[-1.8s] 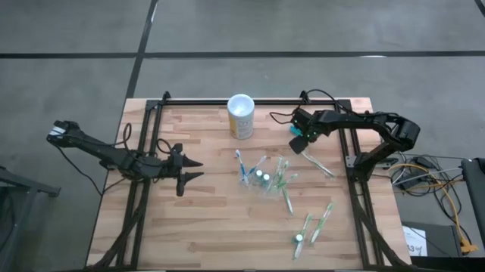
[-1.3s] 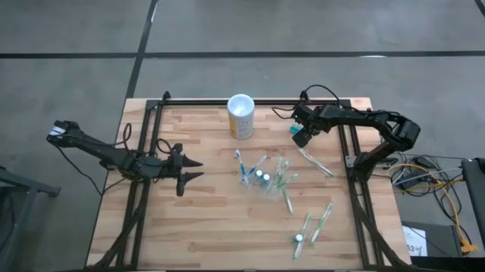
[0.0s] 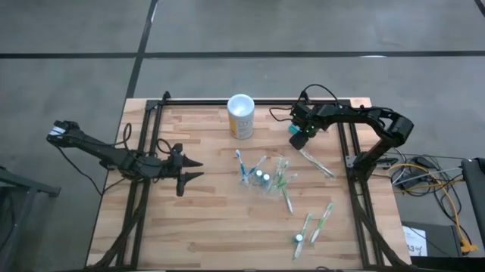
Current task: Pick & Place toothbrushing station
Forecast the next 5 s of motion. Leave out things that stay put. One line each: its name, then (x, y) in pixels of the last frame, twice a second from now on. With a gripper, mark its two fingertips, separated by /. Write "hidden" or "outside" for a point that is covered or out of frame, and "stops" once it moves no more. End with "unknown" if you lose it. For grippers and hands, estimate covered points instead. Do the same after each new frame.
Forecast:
small blue mouthwash bottle: (297, 134) (296, 134) (296, 134) (297, 131) (303, 122) (303, 129) (301, 143) (301, 165) (299, 181) (292, 199) (288, 208)
robot's right gripper: (300, 138)/(304, 135) (300, 139)/(303, 136) (301, 140)/(304, 137) (301, 138)/(304, 136) (306, 131)/(309, 129) (307, 133)/(309, 132) (305, 153)/(306, 151) (310, 178)/(309, 175) (303, 188)/(303, 183) (299, 204)/(299, 199) (297, 213)/(297, 208)

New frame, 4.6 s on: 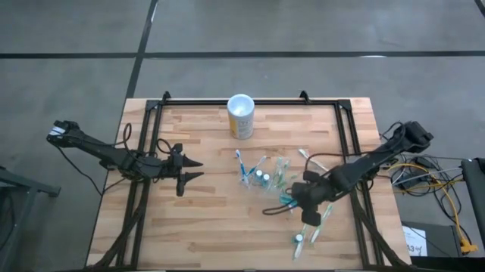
small blue mouthwash bottle: (290, 202) (287, 210) stops
robot's right gripper: (299, 206)/(300, 201) (297, 215)/(297, 210) (296, 218)/(296, 213) (296, 220)/(297, 213) (294, 218)/(297, 208) (296, 213)/(300, 203) (300, 215)/(302, 204) (299, 218)/(300, 207) (299, 219)/(299, 208) (296, 221)/(295, 210) (294, 219)/(294, 209)

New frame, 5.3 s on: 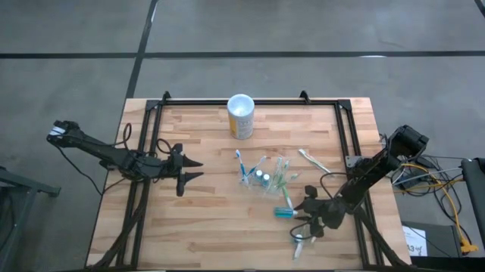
small blue mouthwash bottle: (286, 212) (288, 211) (290, 211) (295, 207) (297, 195) (287, 185) (275, 181) (262, 178) (259, 181) stops
robot's right gripper: (294, 218)/(294, 211) (294, 217)/(294, 212) (295, 217)/(294, 213) (304, 211)/(304, 206) (308, 196)/(309, 192) (293, 184)/(294, 179) (280, 181)/(280, 176) (273, 182)/(274, 178) stops

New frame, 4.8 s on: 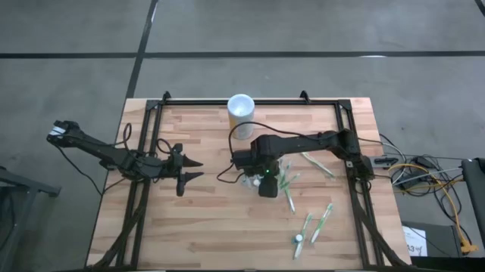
small blue mouthwash bottle: (298, 240) (298, 240) (298, 240) (298, 240) (298, 240) (298, 240) (298, 240) (298, 240) (298, 240) (294, 229) (283, 205)
robot's right gripper: (271, 185)/(272, 178) (275, 178)/(276, 169) (283, 184)/(284, 174) (299, 213)/(298, 202) (316, 237)/(312, 226) (310, 243)/(306, 233) (301, 241)/(298, 231) (298, 246)/(295, 236) (297, 243)/(295, 237) (295, 238)/(293, 232) (283, 205)/(283, 199)

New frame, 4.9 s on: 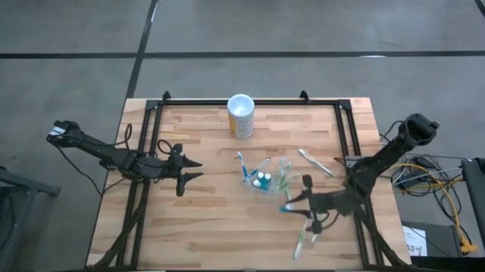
small blue mouthwash bottle: (286, 208) (273, 192) (265, 186) (269, 184) (273, 185) (276, 188) stops
robot's right gripper: (286, 210)/(285, 205) (271, 191)/(271, 186) (260, 189)/(260, 184) (268, 184)/(268, 179) (269, 187)/(269, 182) (273, 191)/(273, 184) (272, 179)/(272, 172) (290, 169)/(292, 162) (307, 157)/(311, 150) (310, 143)/(315, 139) (305, 136)/(311, 134)

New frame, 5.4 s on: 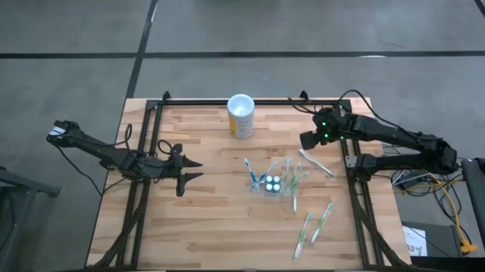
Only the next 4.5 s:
robot's right gripper: (303, 140)/(308, 139) (299, 144)/(304, 143) (297, 142)/(303, 141) (297, 139)/(303, 138) (298, 136)/(304, 135) (300, 135)/(305, 134) (299, 137)/(304, 137) (293, 142)/(298, 142) (292, 143)/(297, 142) (294, 146)/(299, 145)

